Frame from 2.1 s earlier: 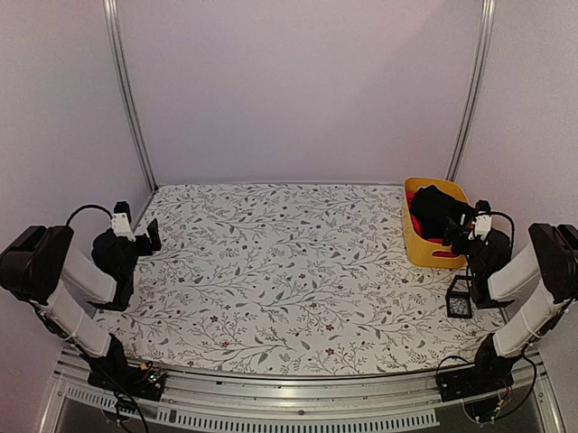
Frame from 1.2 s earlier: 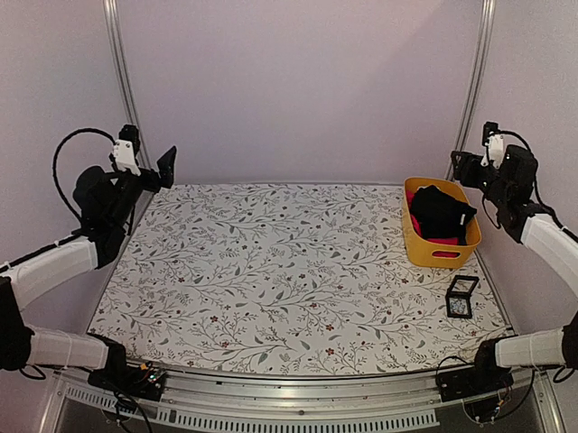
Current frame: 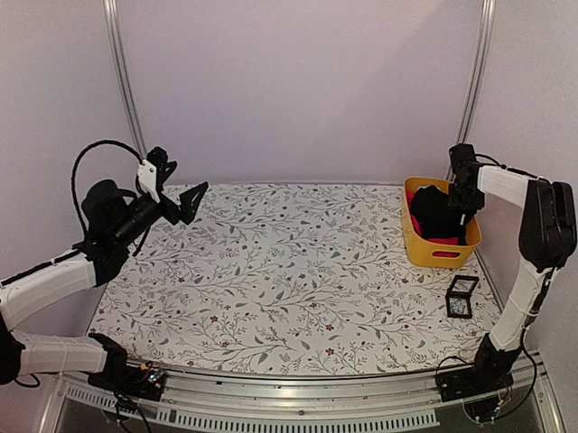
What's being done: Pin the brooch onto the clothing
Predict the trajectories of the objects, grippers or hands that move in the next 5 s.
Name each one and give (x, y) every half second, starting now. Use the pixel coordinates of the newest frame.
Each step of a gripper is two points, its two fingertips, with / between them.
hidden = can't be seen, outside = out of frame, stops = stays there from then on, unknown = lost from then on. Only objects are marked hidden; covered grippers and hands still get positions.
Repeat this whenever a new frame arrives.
black T-shirt: (441, 214) (441, 214) (459, 189) (320, 140) (277, 178) (285, 242) (287, 262) (285, 259) (276, 241) (268, 228) (263, 224)
robot's left gripper: (177, 165)/(207, 185) (179, 166)/(208, 187) (175, 165)/(206, 184) (155, 157)/(190, 171) (121, 153)/(161, 161) (225, 209)/(239, 242) (249, 293)/(244, 327) (243, 301)/(243, 302) (231, 227)/(231, 227) (178, 143)/(178, 143) (180, 131)/(180, 132)
robot's right gripper: (461, 202)/(474, 202) (463, 213)/(463, 213) (467, 118)/(467, 118) (363, 10)/(363, 10) (314, 143)/(316, 142) (342, 206)/(362, 202) (366, 261)/(382, 257) (351, 256)/(367, 252) (346, 251)/(346, 251) (360, 129)/(360, 129) (339, 127)/(339, 127)

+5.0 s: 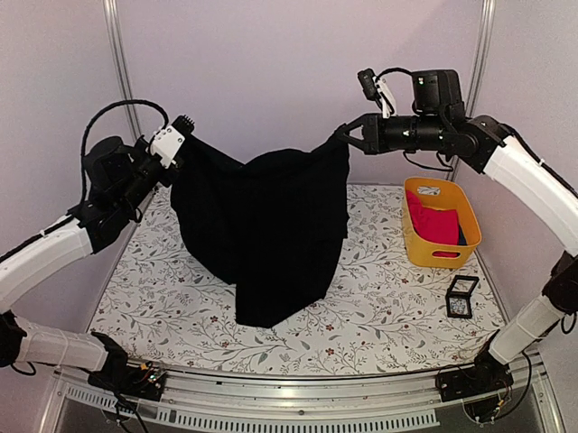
black T-shirt: (264, 227) (250, 180) (291, 262) (285, 268) (284, 269) (284, 269) (285, 269) (283, 268) (284, 220) (285, 195) (269, 165)
robot's left gripper: (179, 135)/(180, 136) (173, 119)/(175, 121) (209, 172)/(228, 205) (251, 251)/(258, 279) (244, 295)/(251, 323) (240, 305)/(248, 330) (238, 313)/(240, 317) (230, 290)/(230, 290) (130, 129)/(130, 129) (103, 100)/(103, 100) (131, 73)/(131, 73)
robot's right gripper: (340, 134)/(340, 134) (347, 116)/(347, 116) (326, 189)/(326, 189) (339, 223)/(358, 220) (358, 265)/(379, 260) (363, 274)/(371, 273) (370, 260)/(370, 260) (371, 240)/(371, 240) (392, 116)/(392, 116) (411, 63)/(411, 63) (393, 50)/(393, 50)

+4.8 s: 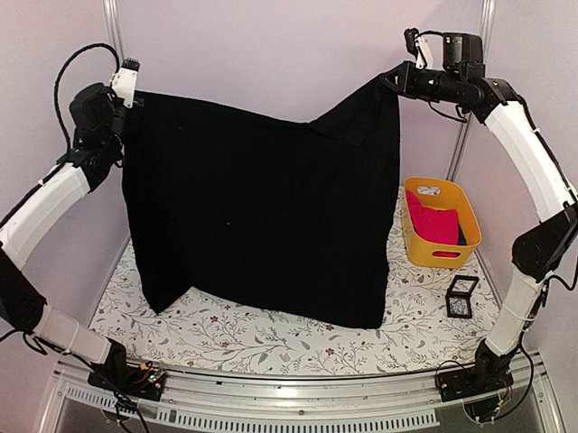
black T-shirt: (266, 206) (274, 106) (281, 175) (283, 221) (282, 249) (280, 273) (279, 278) (278, 281) (279, 274) (284, 267) (286, 264)
robot's left gripper: (126, 93)/(126, 93) (113, 28)/(113, 28) (125, 119)/(125, 119) (128, 192)/(128, 192) (134, 251)/(134, 251) (132, 287)/(134, 290) (125, 279)/(133, 293) (174, 231)/(181, 243) (187, 241)/(192, 251) (198, 226)/(203, 236) (178, 174)/(200, 197)
robot's right gripper: (382, 77)/(382, 77) outside (403, 103)/(403, 103) (381, 270)/(381, 270) (389, 340)/(389, 340) (395, 354)/(401, 354) (392, 307)/(408, 305) (347, 223)/(347, 223) (357, 228)/(357, 228) (371, 222)/(371, 222) (319, 249)/(329, 242)

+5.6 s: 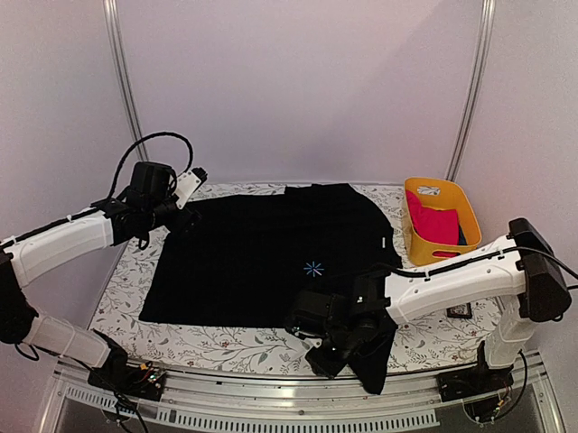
robot's left gripper: (173, 192)/(197, 216) (176, 193)/(200, 217) (177, 194)/(201, 219) (178, 195)/(201, 219) (178, 195)/(201, 220) (192, 223)/(210, 248) (192, 247)/(206, 272) (185, 255)/(199, 281) (179, 220)/(200, 247) (190, 193)/(215, 220) (187, 184)/(213, 213)
robot's right gripper: (316, 370)/(326, 360) (331, 370)/(340, 361) (334, 364)/(334, 364) (305, 380)/(305, 380) (276, 377)/(285, 363) (366, 295)/(366, 295) (391, 313)/(391, 313) (394, 320)/(394, 320) (399, 286)/(417, 286) (432, 290)/(463, 298) (446, 282)/(465, 292)

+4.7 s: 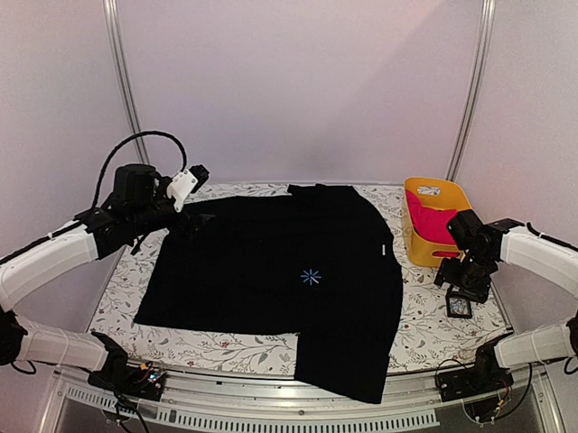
black hinged brooch box: (461, 297) (461, 297) (461, 297) (461, 297) (461, 297) (461, 297) (461, 297) (458, 294) (454, 289) (449, 286) (448, 285)
robot's right gripper: (441, 285)/(470, 297) (437, 263)/(458, 273) (430, 217)/(450, 203) (464, 299)/(467, 271) (467, 296)/(469, 270) (465, 291)/(466, 270) (462, 286)/(462, 278) (458, 277)/(459, 271) (454, 273)/(454, 270) (446, 270)/(446, 267) (444, 276)/(448, 260)

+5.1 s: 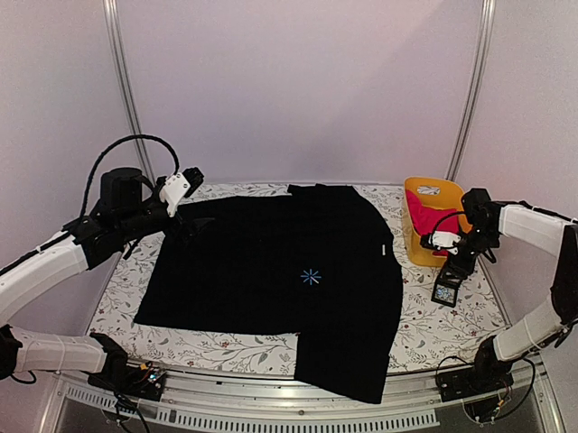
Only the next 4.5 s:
robot's right gripper: (444, 276)/(449, 258) (440, 200)/(454, 185) (417, 226)/(434, 229) (433, 291)/(452, 299) (438, 283)/(456, 293) (438, 287)/(455, 295) (435, 285)/(452, 293) (434, 286)/(448, 293) stops

